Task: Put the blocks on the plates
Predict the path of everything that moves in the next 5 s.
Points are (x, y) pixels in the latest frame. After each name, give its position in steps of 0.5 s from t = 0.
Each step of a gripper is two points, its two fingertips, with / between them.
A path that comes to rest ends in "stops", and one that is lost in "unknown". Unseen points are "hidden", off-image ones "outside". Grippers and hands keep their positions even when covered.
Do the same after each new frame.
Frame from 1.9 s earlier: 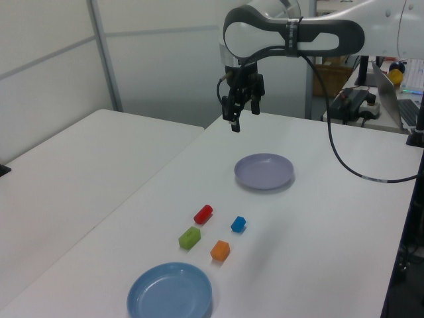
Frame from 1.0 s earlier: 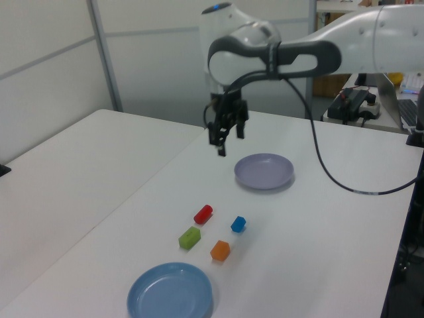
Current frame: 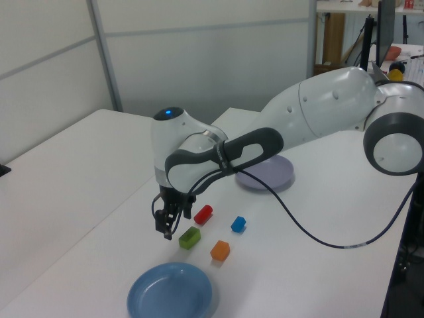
green rectangular block: (189, 238) (189, 238) (190, 237) (179, 229) (164, 258) (160, 284) (160, 291) stops
gripper: (187, 219)/(169, 238) (192, 223)/(176, 241) (198, 231)/(185, 247) (190, 223)/(177, 237) (165, 254)/(152, 272) (170, 277)/(157, 300) (178, 254)/(161, 283) (219, 216)/(213, 239) (224, 232)/(219, 256) (224, 241)/(220, 259) (223, 241)/(220, 256)

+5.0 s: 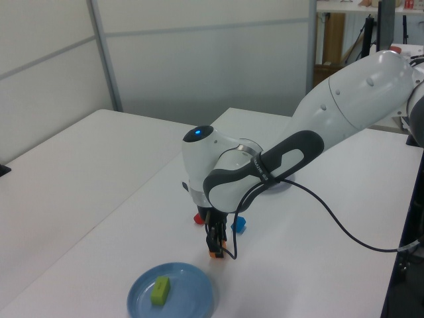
orange block: (217, 248) (193, 241) (187, 285) (195, 292) stops
red cylinder block: (203, 214) (203, 214) hidden hidden (203, 214) (203, 214) (203, 214) (204, 212) (205, 206) (227, 172) (256, 164)
gripper: (223, 241)/(220, 256) (200, 233)/(196, 249) (192, 277)/(188, 297) (190, 270)/(184, 297) (211, 203)/(198, 225) (216, 207)/(201, 225) (211, 204)/(197, 221) (210, 208)/(197, 225) (209, 201)/(199, 213) (226, 166)/(215, 176) (266, 155)/(257, 165)

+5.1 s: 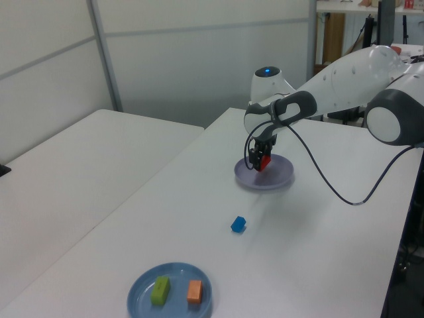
small blue block: (238, 224) (238, 224) (238, 224) (238, 224) (238, 223) (240, 206) (251, 171) (262, 173) stops
gripper: (267, 158)/(258, 168) (263, 153)/(251, 168) (250, 169)/(238, 184) (248, 205)/(237, 224) (245, 217)/(237, 231) (240, 210)/(235, 218) (262, 161)/(257, 167) (267, 173)/(264, 179) (266, 163)/(258, 177) (240, 177)/(222, 193) (242, 156)/(221, 173)

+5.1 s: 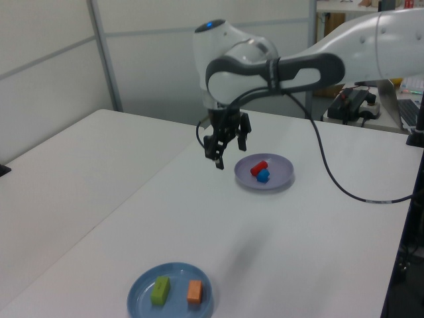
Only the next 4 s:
gripper: (242, 151)/(221, 168) (241, 127)/(220, 143) (242, 111)/(221, 126) (244, 111)/(224, 128) (247, 110)/(226, 124) stops

